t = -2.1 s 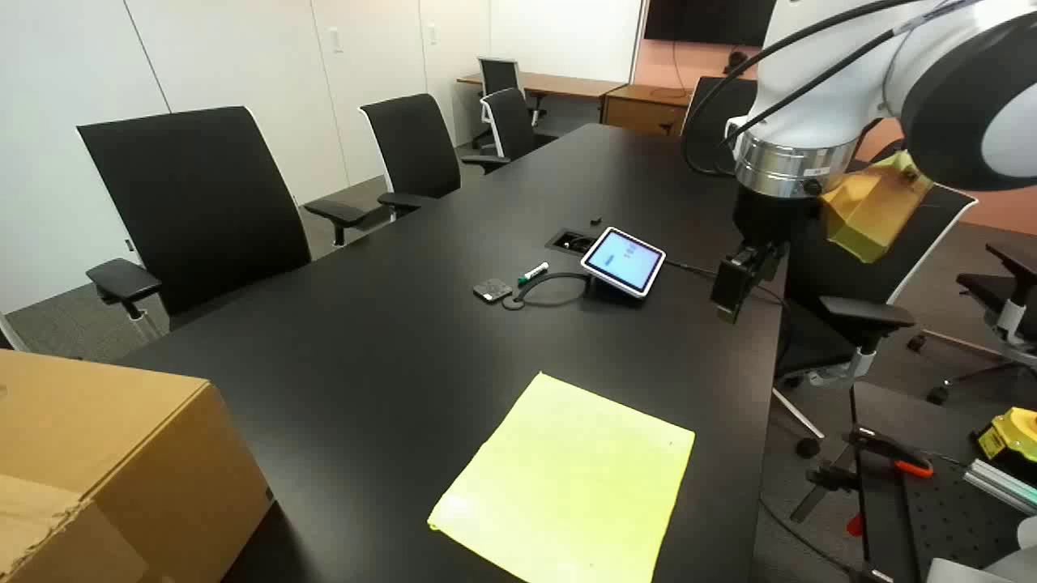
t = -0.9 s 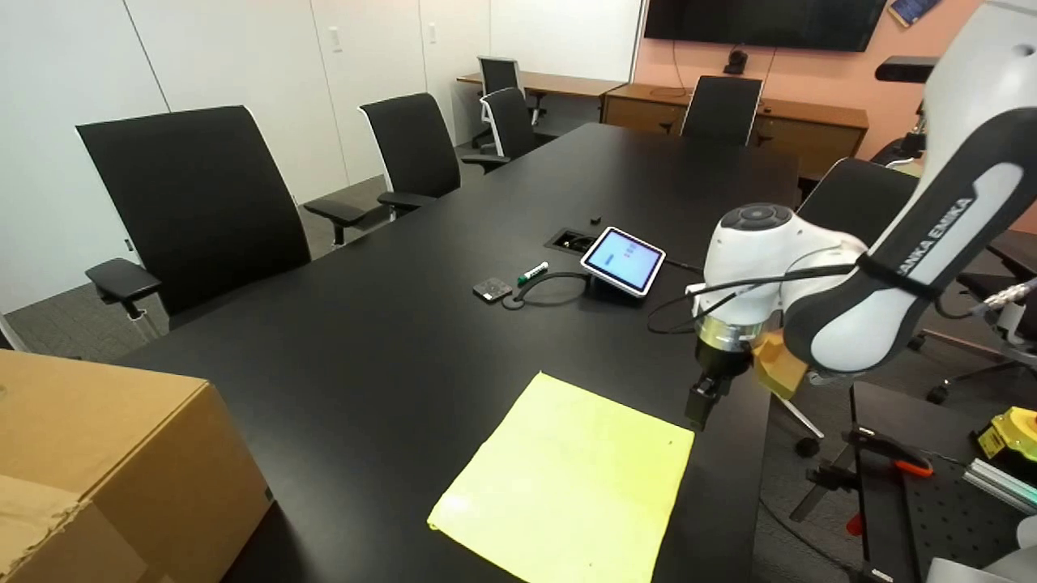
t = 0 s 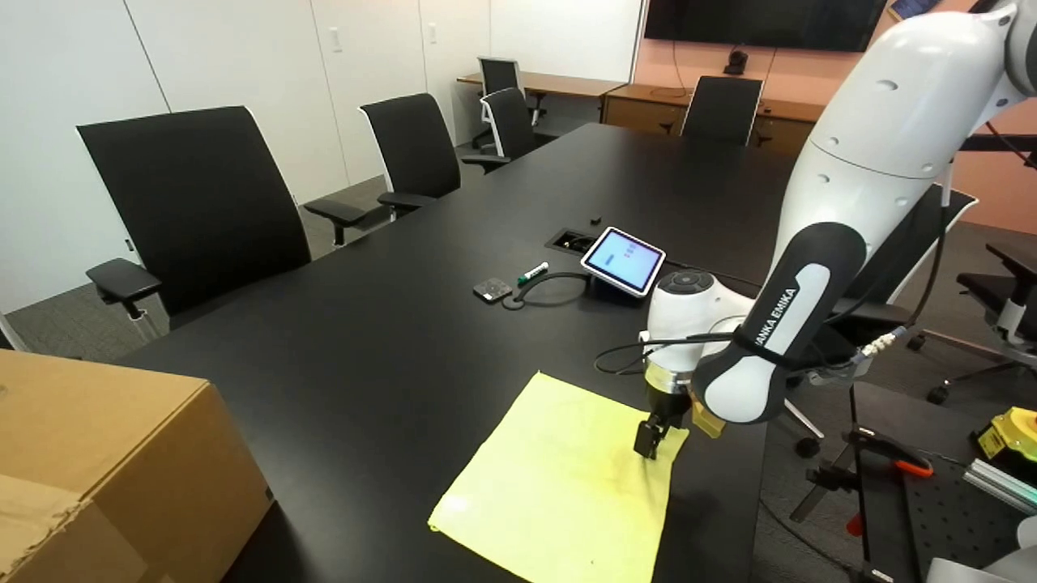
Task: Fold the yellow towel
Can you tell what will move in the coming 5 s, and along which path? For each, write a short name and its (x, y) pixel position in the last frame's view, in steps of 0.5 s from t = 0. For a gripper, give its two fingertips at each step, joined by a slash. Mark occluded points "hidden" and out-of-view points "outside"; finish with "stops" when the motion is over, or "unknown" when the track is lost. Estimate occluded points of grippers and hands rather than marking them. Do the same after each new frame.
yellow towel: (569, 484) (567, 482) (572, 476) (568, 474) (561, 473) (551, 472) (542, 470) stops
gripper: (673, 425)/(650, 457) (666, 428)/(650, 448) (661, 432)/(659, 435) (650, 424)/(648, 427) (619, 398)/(616, 400) (572, 375)/(569, 377) (550, 377)/(535, 383) (562, 390)/(526, 410) (595, 436)/(559, 473) (618, 460)/(588, 501) (613, 456)/(592, 498)

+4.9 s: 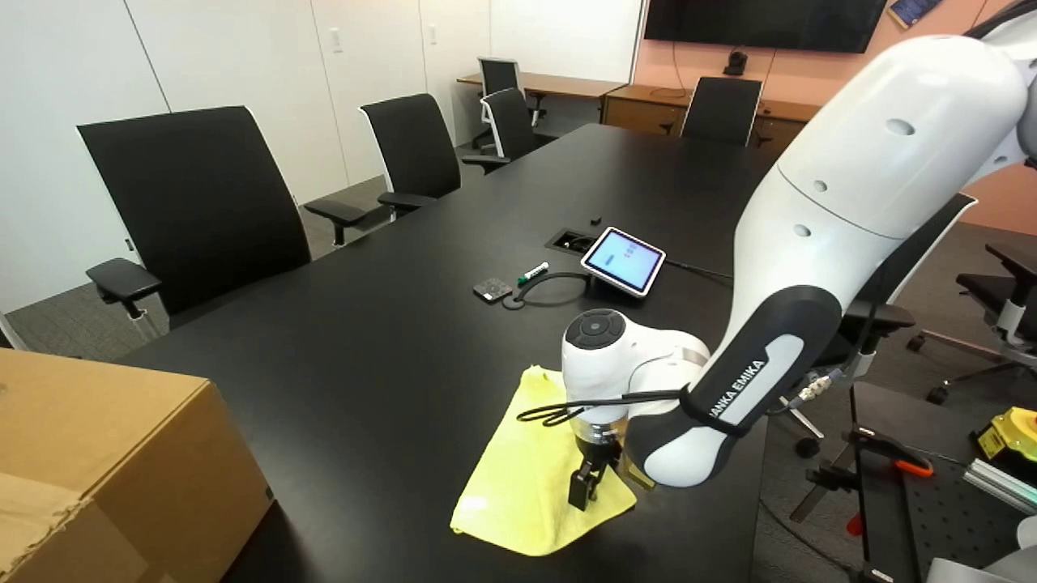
yellow towel: (541, 466) (548, 463) (548, 465) (548, 465) (548, 465) (542, 465) (532, 467) (526, 469) stops
gripper: (613, 456)/(591, 498) (616, 465)/(604, 489) (622, 482)/(620, 485) (628, 489)/(626, 493) (628, 490)/(627, 493) (601, 504)/(600, 506) (537, 497)/(535, 499) (480, 486)/(479, 487) (481, 496)/(476, 503) (521, 442)/(499, 476) (624, 374)/(594, 419)

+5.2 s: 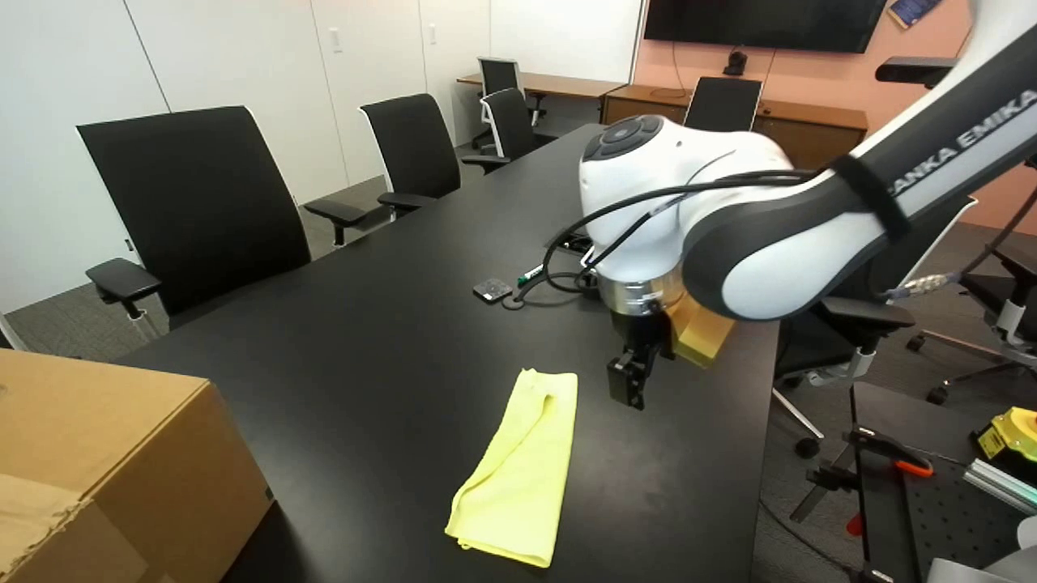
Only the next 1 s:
gripper: (664, 356)/(635, 401) (766, 308)/(741, 357) (792, 276)/(773, 323)

